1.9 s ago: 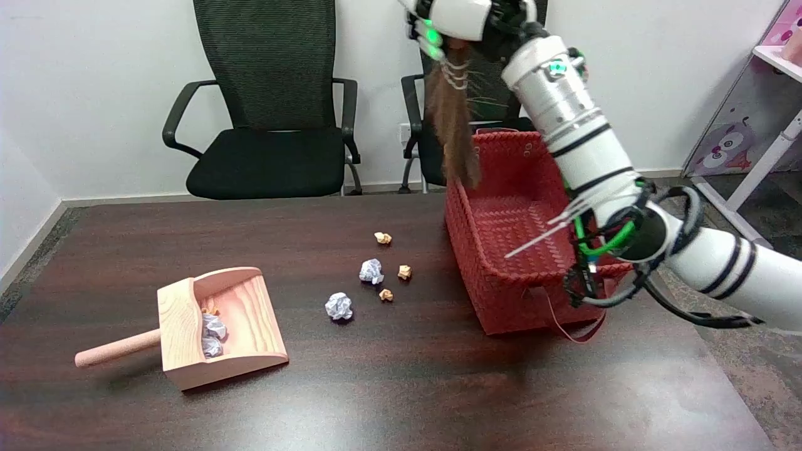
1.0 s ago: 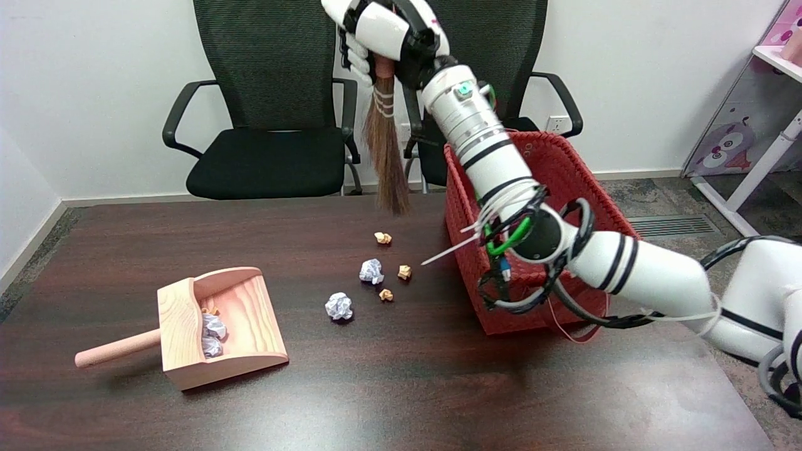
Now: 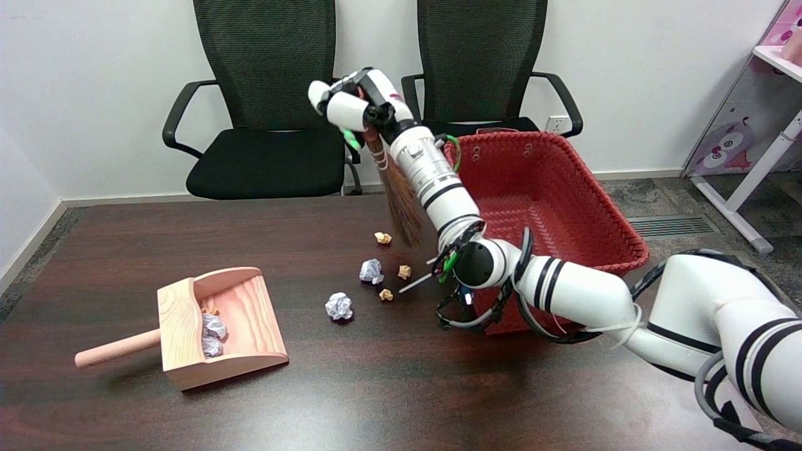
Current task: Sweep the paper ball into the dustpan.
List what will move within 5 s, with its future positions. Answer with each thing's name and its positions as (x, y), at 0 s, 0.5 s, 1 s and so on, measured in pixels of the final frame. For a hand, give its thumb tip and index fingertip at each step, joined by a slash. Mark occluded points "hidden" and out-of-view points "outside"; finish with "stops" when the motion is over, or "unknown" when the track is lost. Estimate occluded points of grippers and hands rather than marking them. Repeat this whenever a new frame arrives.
brown straw hand broom: (390, 178) (393, 209) (393, 232) (386, 245) (370, 256) (347, 268) (320, 276) (301, 279) (298, 268) (309, 250) (334, 243)
white crumpled paper ball: (338, 306) (338, 306) (338, 306) (338, 306) (338, 306) (336, 307) (306, 320) (280, 330) (273, 334) stops
white crumpled paper ball: (371, 271) (371, 271) (371, 271) (371, 271) (369, 272) (350, 288) (315, 304) (285, 313) (277, 316) stops
small tan paper ball: (382, 238) (382, 238) (382, 238) (382, 238) hidden (336, 248) (305, 266) (280, 281) stops
small tan paper ball: (405, 272) (405, 272) (405, 272) (405, 272) hidden hidden hidden hidden (293, 335) stops
small tan paper ball: (386, 296) (386, 296) (386, 296) (386, 296) (384, 297) hidden (308, 337) (297, 347) stops
white five-fingered robot hand: (313, 91)/(343, 124) (291, 145)/(330, 168) (293, 183)/(332, 199) (290, 196)/(326, 213) (273, 199)/(309, 218) (255, 194)/(289, 216) (247, 179)/(280, 211) (248, 164)/(278, 195) (258, 150)/(285, 177) (259, 139)/(288, 169) (262, 142)/(296, 174)

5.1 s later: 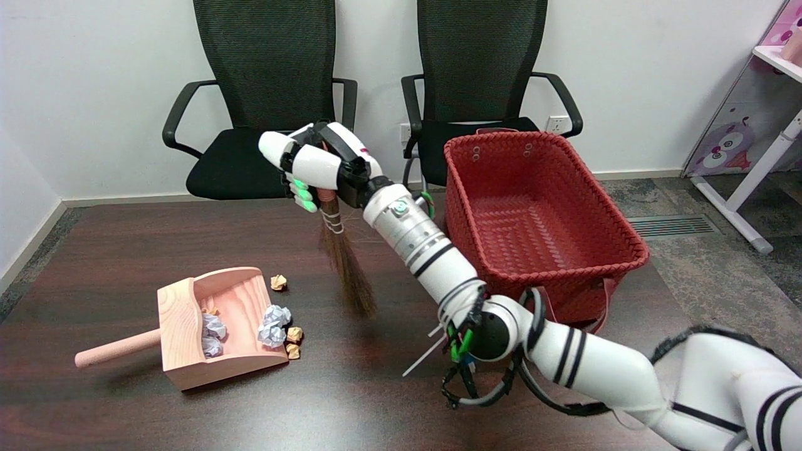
brown straw hand broom: (340, 242) (351, 264) (342, 257) (317, 265) (291, 285) (269, 293) (265, 295) (259, 285) (243, 272) (228, 260) (234, 248)
white crumpled paper ball: (272, 335) (272, 335) (272, 335) (272, 335) (272, 335) hidden hidden hidden hidden hidden (231, 337)
white crumpled paper ball: (277, 317) (277, 317) (277, 317) (277, 317) (277, 317) hidden hidden hidden hidden hidden (234, 318)
small tan paper ball: (294, 335) (294, 335) (294, 335) (294, 335) hidden hidden hidden hidden hidden hidden (254, 335)
small tan paper ball: (293, 351) (293, 351) (293, 351) (293, 351) (293, 351) hidden hidden hidden hidden hidden (273, 342)
white five-fingered robot hand: (263, 143)/(298, 175) (268, 165)/(305, 203) (232, 182)/(269, 212) (196, 217)/(235, 243) (160, 253)/(199, 272) (137, 263)/(183, 279) (148, 255)/(189, 275) (170, 222)/(203, 250) (184, 179)/(213, 214) (198, 136)/(223, 178) (205, 116)/(232, 159)

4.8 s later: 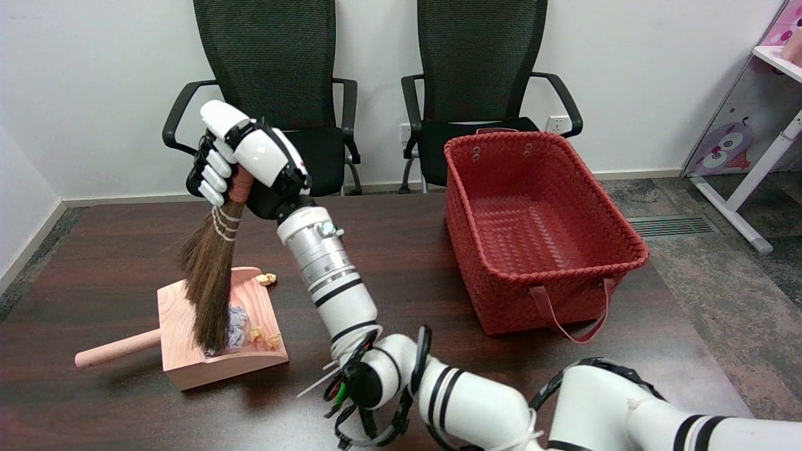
brown straw hand broom: (218, 253) (257, 240) (294, 233) (286, 248) (275, 266) (240, 291) (209, 291) (212, 254) (233, 216) (293, 203) (325, 200)
small tan paper ball: (267, 279) (267, 279) (267, 279) (267, 279) (265, 280) hidden hidden hidden (287, 266) stops
small tan paper ball: (273, 342) (273, 342) (273, 342) (273, 342) (273, 342) hidden (249, 345) (257, 345) (264, 345) stops
white five-fingered robot hand: (207, 110)/(229, 157) (203, 126)/(235, 163) (199, 148)/(237, 174) (175, 185)/(215, 205) (150, 215)/(192, 231) (127, 209)/(169, 231) (110, 180)/(153, 207) (143, 125)/(184, 158) (187, 81)/(223, 117) (218, 97)/(251, 124) (233, 122)/(265, 140)

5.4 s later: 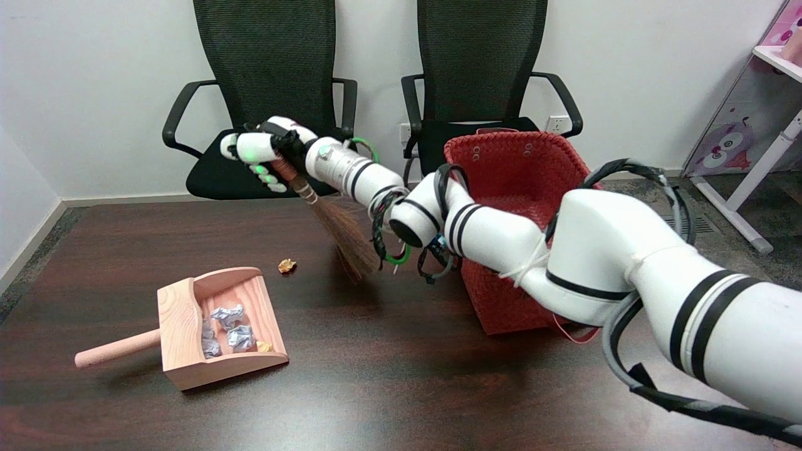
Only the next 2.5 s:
brown straw hand broom: (322, 213) (301, 244) (265, 268) (257, 241) (256, 201) (254, 160)
small tan paper ball: (287, 266) (287, 266) hidden hidden hidden (212, 302)
white five-fingered robot hand: (224, 147)/(257, 163) (193, 180)/(231, 195) (157, 192)/(197, 211) (154, 146)/(196, 172) (159, 85)/(203, 119) (164, 24)/(211, 66)

